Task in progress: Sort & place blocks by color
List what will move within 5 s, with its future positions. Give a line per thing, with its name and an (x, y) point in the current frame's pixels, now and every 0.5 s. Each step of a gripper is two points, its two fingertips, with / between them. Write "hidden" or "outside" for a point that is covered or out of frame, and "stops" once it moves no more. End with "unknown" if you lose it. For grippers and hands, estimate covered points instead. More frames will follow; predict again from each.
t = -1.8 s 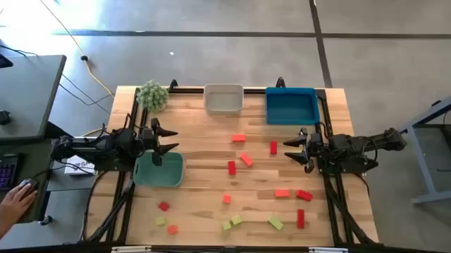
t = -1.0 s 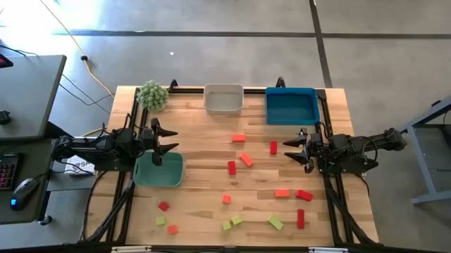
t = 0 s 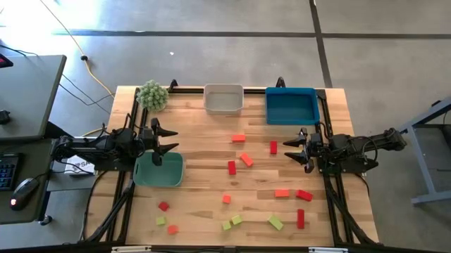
robot's right gripper: (283, 153)/(282, 144) (283, 153)/(282, 144) (283, 153)/(282, 144) (283, 153)/(282, 144) (283, 152)/(282, 144) (289, 144)/(287, 136) (308, 114)/(308, 108) (296, 108)/(301, 104) (276, 126)/(282, 124) (269, 138)/(276, 138) (268, 141)/(277, 142)

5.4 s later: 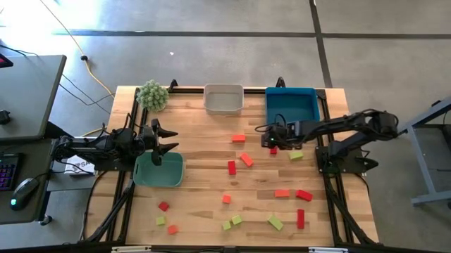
long red block: (273, 147) (274, 147) (275, 147) (276, 148) hidden hidden (286, 102) (281, 109) stops
robot's left gripper: (178, 135)/(179, 144) (178, 135)/(179, 144) (178, 135)/(179, 144) (178, 132)/(178, 142) (177, 131)/(178, 141) (177, 131)/(177, 139) (177, 131)/(176, 138) (177, 132)/(176, 138) (174, 130)/(174, 138) (169, 134)/(170, 142) (173, 155)/(173, 164)
robot's right gripper: (270, 145)/(278, 146) (270, 147)/(279, 148) (273, 147)/(277, 148) (268, 145)/(272, 145) (264, 118)/(269, 118) (280, 99)/(284, 99) (282, 103)/(286, 103) (277, 110)/(284, 108) (270, 103)/(279, 100) (258, 87)/(268, 84) (253, 75)/(263, 72)

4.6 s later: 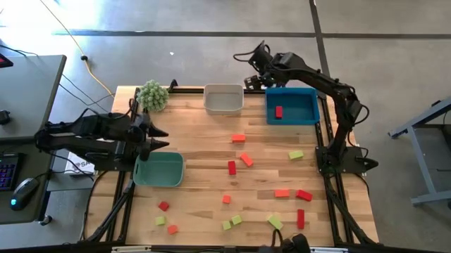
robot's left gripper: (169, 137)/(170, 145) (173, 162)/(173, 170) (164, 188)/(164, 196) (159, 201)/(161, 211) (161, 215)/(164, 226) (167, 220)/(169, 232) (170, 223)/(172, 234) (171, 223)/(173, 234) (170, 222)/(173, 232) (173, 225)/(175, 230) (178, 203)/(180, 208)

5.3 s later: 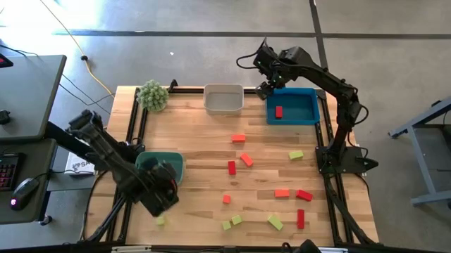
robot's left gripper: (169, 176)/(172, 180) (162, 157)/(165, 161) (155, 156)/(158, 161) (157, 164)/(159, 168) (159, 160)/(162, 166) (162, 158)/(165, 164) (164, 154)/(167, 160) (165, 152)/(168, 158) stops
robot's right gripper: (268, 91)/(276, 84) (267, 97)/(274, 89) (263, 103)/(270, 94) (259, 110)/(267, 103) (255, 123)/(262, 116) (261, 142)/(266, 132) (273, 177)/(279, 168) (270, 203)/(277, 194) (273, 215)/(280, 205) (272, 226)/(278, 216) (271, 226)/(277, 217)

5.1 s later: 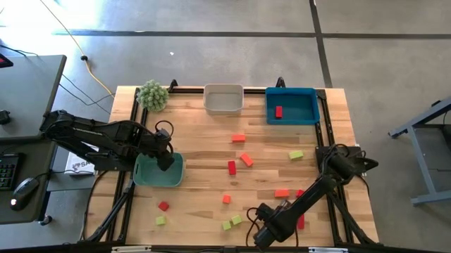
long green block: hidden hidden hidden hidden hidden (229, 97) (234, 90) (230, 92) (221, 96) stops
robot's left gripper: (167, 154)/(171, 158) (167, 153)/(171, 158) (168, 153)/(172, 157) (169, 148)/(173, 153) (169, 148)/(173, 153) (177, 141)/(181, 146) (186, 127)/(190, 131) (186, 126)/(190, 130) (187, 128)/(190, 134) (182, 142)/(187, 148) (174, 171)/(179, 175)
robot's right gripper: (271, 226)/(278, 218) (271, 224)/(274, 220) (258, 202)/(260, 198) (240, 162)/(242, 159) (222, 126)/(225, 124) (227, 97)/(230, 95) (231, 94)/(234, 91) (231, 96)/(236, 91) (231, 92)/(238, 87) (232, 90)/(238, 85) (238, 98)/(244, 91)

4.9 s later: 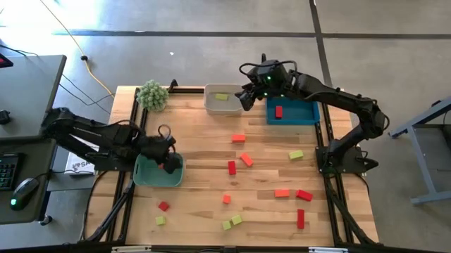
small red block: (163, 206) hidden hidden hidden hidden hidden hidden hidden (204, 151) (202, 150) (206, 155)
robot's left gripper: (177, 164)/(182, 169) (163, 193)/(169, 196) (159, 200)/(166, 205) (160, 203)/(167, 209) (160, 206)/(168, 212) (162, 205)/(166, 209) (173, 209)/(176, 213) (190, 172)/(192, 176) (205, 152)/(206, 156) (202, 153)/(202, 155) (207, 159)/(206, 161)
robot's right gripper: (235, 95)/(242, 88) (244, 105)/(250, 97) (244, 105)/(251, 98) (245, 105)/(251, 98) (245, 105)/(251, 98) (245, 105)/(251, 98) (244, 107)/(250, 100) (241, 118)/(244, 111) (233, 125)/(231, 114) (226, 134)/(222, 122) (220, 152)/(213, 140)

